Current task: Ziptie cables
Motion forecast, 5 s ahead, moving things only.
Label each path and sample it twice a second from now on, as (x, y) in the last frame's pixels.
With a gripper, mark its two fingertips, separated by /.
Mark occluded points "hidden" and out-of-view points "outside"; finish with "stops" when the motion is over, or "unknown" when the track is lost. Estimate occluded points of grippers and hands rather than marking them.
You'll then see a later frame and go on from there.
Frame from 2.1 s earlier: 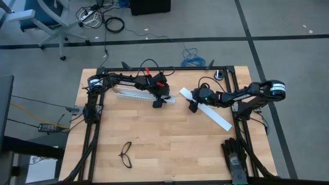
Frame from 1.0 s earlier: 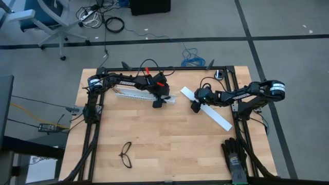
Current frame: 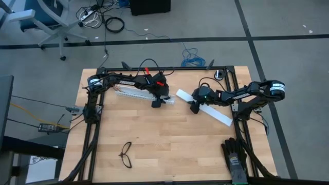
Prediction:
robot's right gripper: (188, 102)/(191, 96) (185, 102)/(188, 96) (183, 101)/(185, 96) (182, 100)/(184, 95) (182, 99)/(184, 94) (182, 99)/(184, 95) (182, 101)/(184, 96) (182, 101)/(183, 96) (183, 101)/(185, 96) (184, 99)/(186, 94) (174, 99)/(177, 93)

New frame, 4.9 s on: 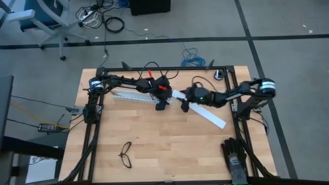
robot's right gripper: (177, 98)/(180, 92) (180, 100)/(183, 95) (184, 100)/(188, 95) (185, 102)/(188, 97) (183, 102)/(187, 95) (185, 103)/(190, 96) (186, 103)/(189, 98) (185, 103)/(188, 97) (184, 101)/(187, 95) (184, 108)/(185, 101) (184, 108)/(185, 102)

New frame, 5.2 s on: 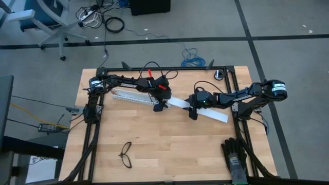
robot's right gripper: (183, 108)/(184, 102) (184, 110)/(186, 103) (184, 112)/(185, 104) (182, 110)/(183, 102) (182, 110)/(183, 102) (181, 108)/(182, 101) (179, 106)/(181, 99) (180, 106)/(181, 100) (180, 105)/(180, 104) (177, 105)/(177, 105) (176, 104)/(176, 104)

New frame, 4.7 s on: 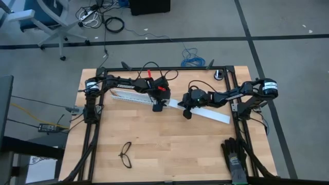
white duct cover strip: (199, 111) (195, 116) (191, 121) (187, 125) stops
robot's right gripper: (178, 104)/(178, 104) (173, 105)/(173, 105) (169, 101)/(169, 101) (173, 103)/(173, 103) (174, 110)/(175, 105) (176, 108)/(179, 103) (177, 111)/(179, 107) (176, 113)/(177, 108) (172, 122)/(173, 117) (177, 132)/(179, 128) (182, 136)/(184, 132)

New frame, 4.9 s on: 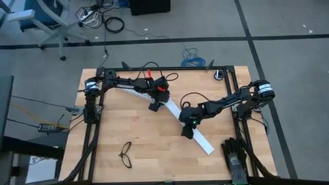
robot's right gripper: (181, 135)/(183, 131) (185, 136)/(186, 132) (189, 128)/(190, 123) (191, 127)/(193, 122) (190, 123)/(193, 118) (186, 119)/(189, 114) (186, 116)/(189, 110) (185, 115)/(188, 110) (185, 113)/(188, 107) stops

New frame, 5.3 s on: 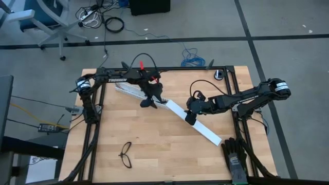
robot's left gripper: (161, 102)/(157, 109) (154, 83)/(153, 90) (156, 87)/(153, 93) (153, 55)/(159, 61) (145, 70)/(150, 78) (148, 77)/(152, 85) (149, 75)/(153, 83) (151, 81)/(153, 90) (156, 89)/(155, 97) (160, 96)/(158, 104) (161, 96)/(158, 104)
robot's right gripper: (184, 111)/(187, 105) (186, 100)/(189, 95) (188, 98)/(192, 93) (186, 97)/(190, 92) (186, 96)/(190, 92) (183, 96)/(186, 91) (182, 96)/(186, 91) (181, 98)/(185, 93) stops

